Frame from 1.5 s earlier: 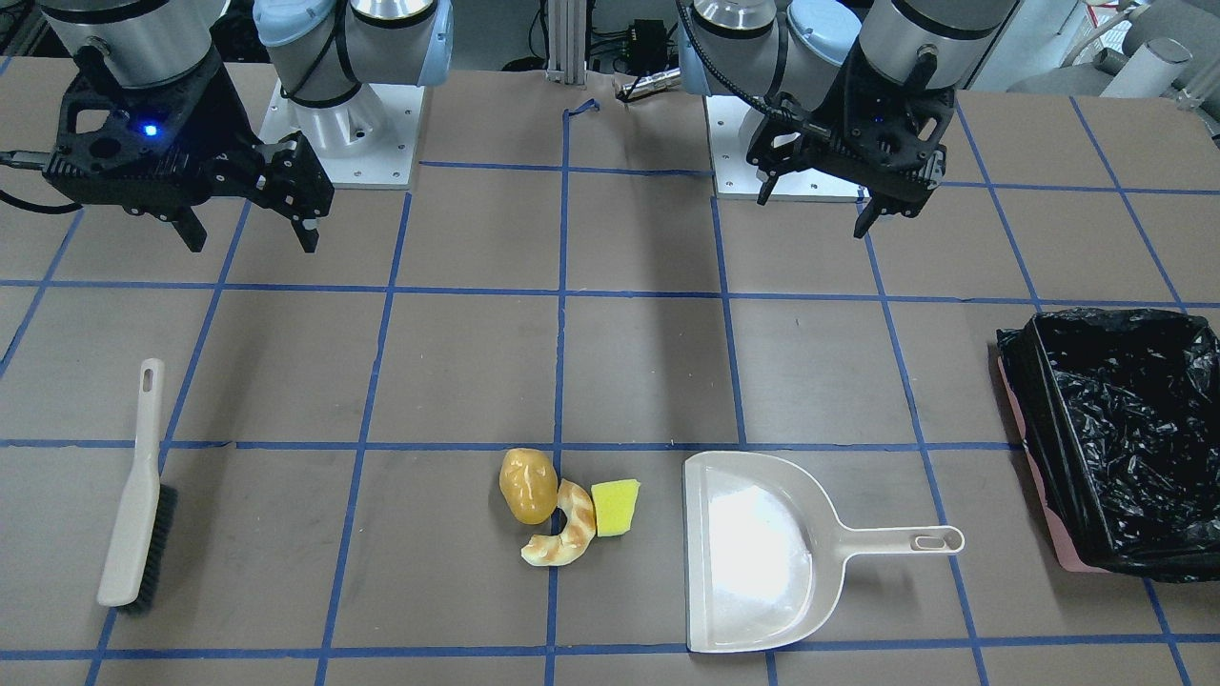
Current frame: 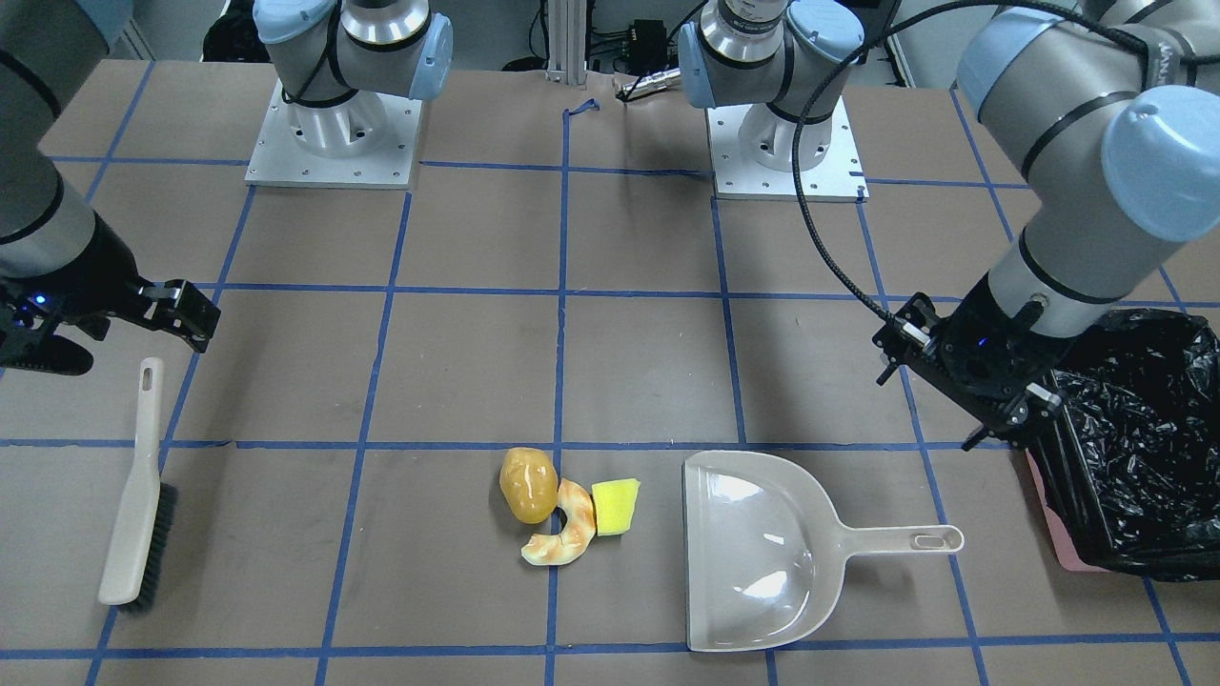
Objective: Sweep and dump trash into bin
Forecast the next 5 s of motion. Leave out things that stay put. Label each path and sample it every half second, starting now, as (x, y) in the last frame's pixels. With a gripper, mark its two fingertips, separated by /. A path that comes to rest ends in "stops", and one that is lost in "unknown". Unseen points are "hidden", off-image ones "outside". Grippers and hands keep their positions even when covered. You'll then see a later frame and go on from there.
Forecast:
white hand brush with black bristles: (139, 497) (139, 497) (139, 497) (139, 498) (138, 500) (145, 499) (175, 490) (238, 473) (322, 451) (389, 445) (446, 446)
robot's left gripper: (957, 442)/(880, 383) (958, 536)/(899, 462) (913, 584)/(883, 502) (896, 603)/(872, 522) (892, 604)/(869, 524) (872, 581)/(855, 504) (863, 569)/(849, 495) (854, 571)/(841, 501) (845, 563)/(837, 514) (842, 543)/(841, 537) (830, 545)/(829, 538)
robot's right gripper: (203, 340)/(109, 328) (164, 397)/(77, 395) (189, 407)/(108, 414) (188, 390)/(110, 397) (169, 395)/(129, 399) (158, 399)/(134, 401) (195, 385)/(171, 385) (288, 358)/(265, 354) (399, 334)/(378, 327) (477, 329)/(457, 322) (524, 336)/(505, 328)

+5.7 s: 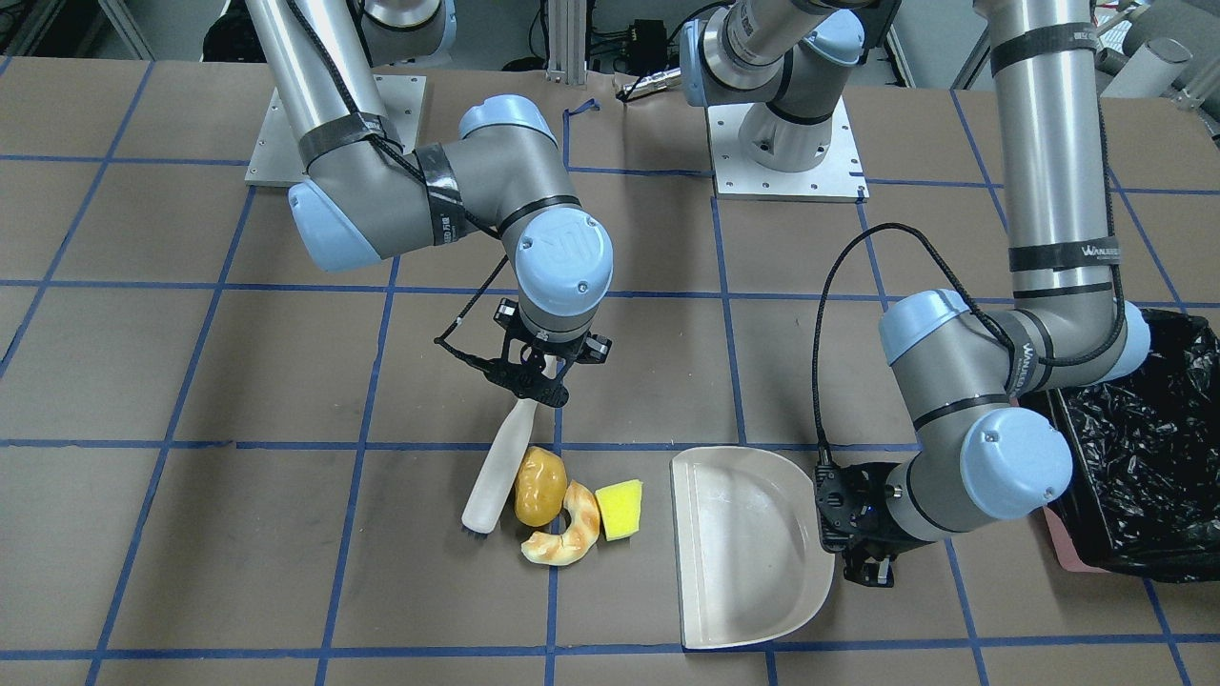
white hand brush with black bristles: (503, 457) (531, 471) (558, 483) (587, 493) (618, 502) (654, 508) (690, 514) (685, 505) (675, 494) (640, 480) (565, 459)
yellow-brown potato: (539, 486) (570, 492) (600, 497) (629, 503) (660, 511) (695, 521) (730, 530) (729, 516) (722, 497) (718, 494) (715, 516)
curved croissant: (566, 530) (582, 541) (603, 552) (635, 563) (668, 574) (704, 585) (741, 595) (745, 596) (744, 596) (741, 596) (734, 596)
yellow sponge piece: (620, 509) (645, 520) (669, 526) (693, 521) (718, 520) (747, 524) (776, 527) stops
robot's right gripper: (557, 351)/(538, 343) (581, 361)/(563, 353) (606, 382)/(587, 376) (617, 386)/(597, 382) (641, 388)/(621, 385) (678, 405)/(658, 402) (708, 399)/(688, 398) (735, 382)/(714, 381) (705, 375)/(685, 373) (679, 367)/(659, 364) (604, 344)/(582, 340)

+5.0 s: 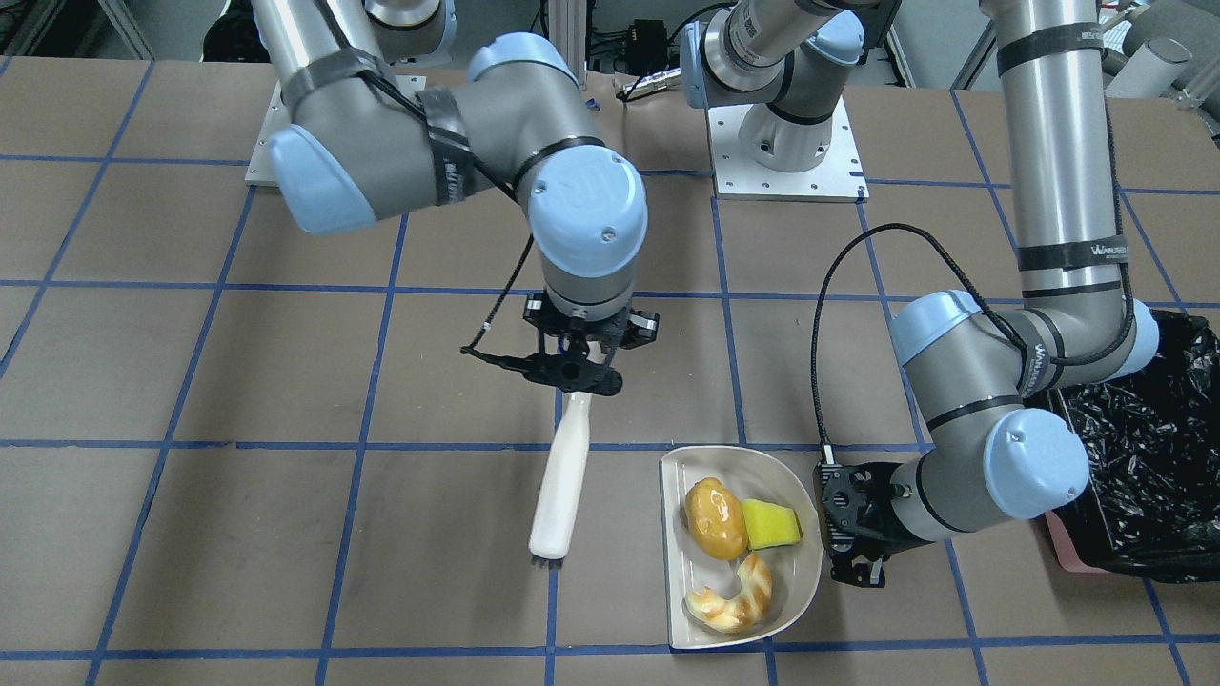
white hand brush with black bristles: (564, 459) (390, 450) (223, 443) (189, 463) (155, 483) (129, 496) stops
white dustpan: (762, 543) (786, 542) (814, 540) (932, 515) (1049, 491) (1146, 460) (1188, 415) (1217, 381) (1218, 370) stops
yellow-brown potato: (715, 516) (737, 514) (765, 511) (887, 485) (1009, 459) (1112, 431) (1163, 395) (1194, 365) (1186, 346) stops
curved croissant: (734, 596) (760, 598) (793, 599) (930, 571) (1068, 544) (1169, 524) hidden hidden (1218, 412) stops
yellow sponge piece: (770, 524) (794, 521) (822, 517) (941, 487) (1061, 458) (1148, 436) hidden hidden hidden hidden hidden
robot's left gripper: (810, 544)/(809, 538) (814, 538)/(813, 531) (857, 535)/(855, 528) (967, 512)/(963, 505) (1087, 473)/(1082, 466) (1196, 434)/(1190, 428) outside outside outside outside outside
robot's right gripper: (602, 344)/(580, 340) (410, 322)/(387, 318) (273, 325)/(249, 323) (191, 349)/(168, 349) (168, 388)/(145, 388) stops

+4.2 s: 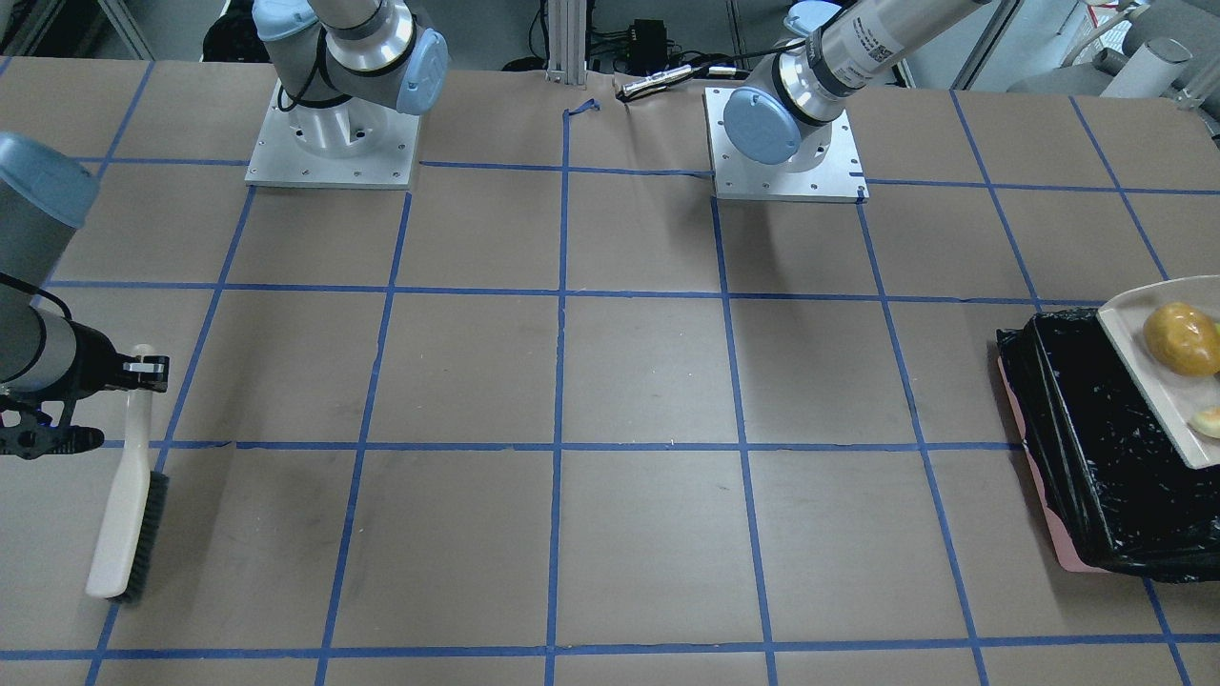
white dustpan: (1218, 366) (1218, 366) (1218, 366) (1218, 368) (1218, 373) (1218, 382) (1133, 416) (1015, 459) (897, 502) (826, 529) (801, 538)
yellow-brown potato: (1184, 339) (1188, 339) (1191, 339) (1134, 364) (1059, 394) (1055, 393) (1054, 393) (1054, 393) (1054, 393) hidden hidden
curved croissant: (1218, 412) (1218, 413) (1218, 415) (1166, 448) (1099, 492) (1101, 504) stops
yellow sponge piece: hidden hidden hidden hidden (1129, 421) (1149, 455) hidden hidden hidden hidden hidden
robot's left gripper: outside outside outside outside outside outside outside (1090, 466)/(1087, 459) (904, 526)/(902, 519) (858, 540)/(857, 533) (854, 538)/(853, 530)
robot's right gripper: (160, 383)/(137, 384) (162, 384)/(139, 385) (163, 384)/(141, 384) (167, 385)/(142, 385) (170, 386)/(145, 386) (172, 387)/(141, 387) (178, 388)/(133, 388) (171, 390)/(122, 390) (123, 385)/(41, 384) (113, 318)/(14, 316) (232, 281)/(133, 272)

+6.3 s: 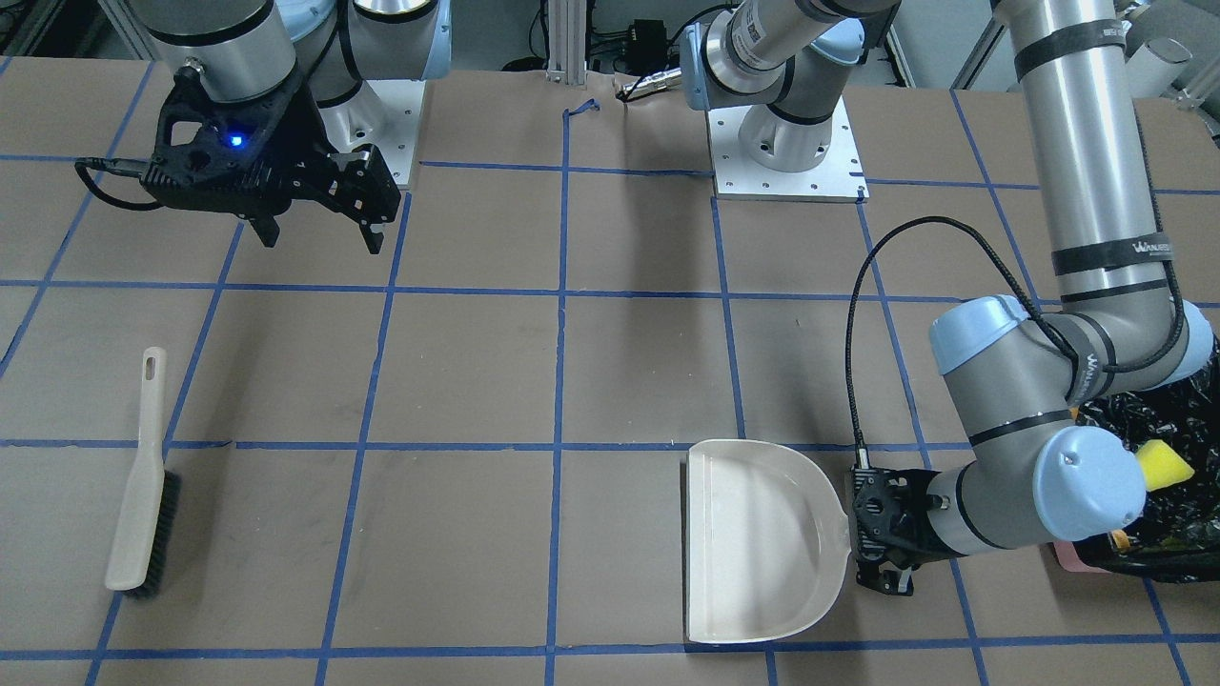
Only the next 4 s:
robot's left gripper: (837, 546)/(836, 539) (828, 541)/(827, 534) (822, 565)/(818, 511) (850, 574)/(840, 495) (890, 512)/(864, 427) (916, 402)/(857, 323) (965, 351)/(878, 296) (892, 317)/(796, 291) (851, 285)/(756, 275)

